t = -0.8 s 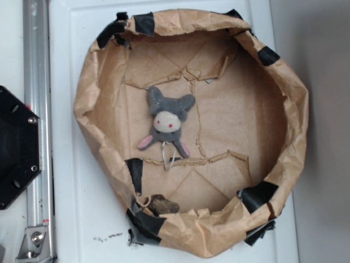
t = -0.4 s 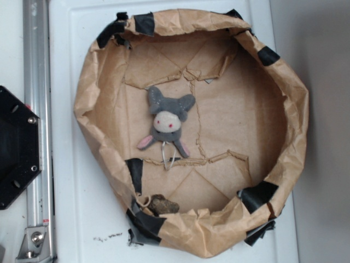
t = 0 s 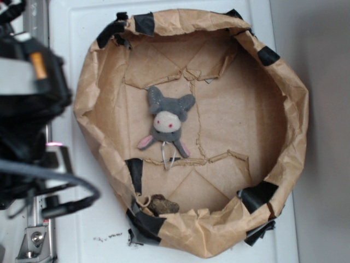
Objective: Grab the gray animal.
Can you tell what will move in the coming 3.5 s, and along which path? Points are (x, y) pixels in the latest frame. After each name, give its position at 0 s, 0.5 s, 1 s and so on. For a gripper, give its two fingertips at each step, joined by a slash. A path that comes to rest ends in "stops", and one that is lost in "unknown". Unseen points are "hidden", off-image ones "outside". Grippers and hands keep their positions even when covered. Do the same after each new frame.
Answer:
gray plush donkey: (168, 121) (168, 121) (168, 121) (168, 121) (168, 121) (168, 121) (170, 123) (179, 102)
black robot gripper: (33, 101)/(33, 148) (41, 107)/(41, 151) (65, 106)/(64, 149) (110, 98)/(109, 137) (156, 90)/(153, 126) (154, 109)/(178, 125) (155, 115)/(184, 129) (167, 92)/(192, 111)

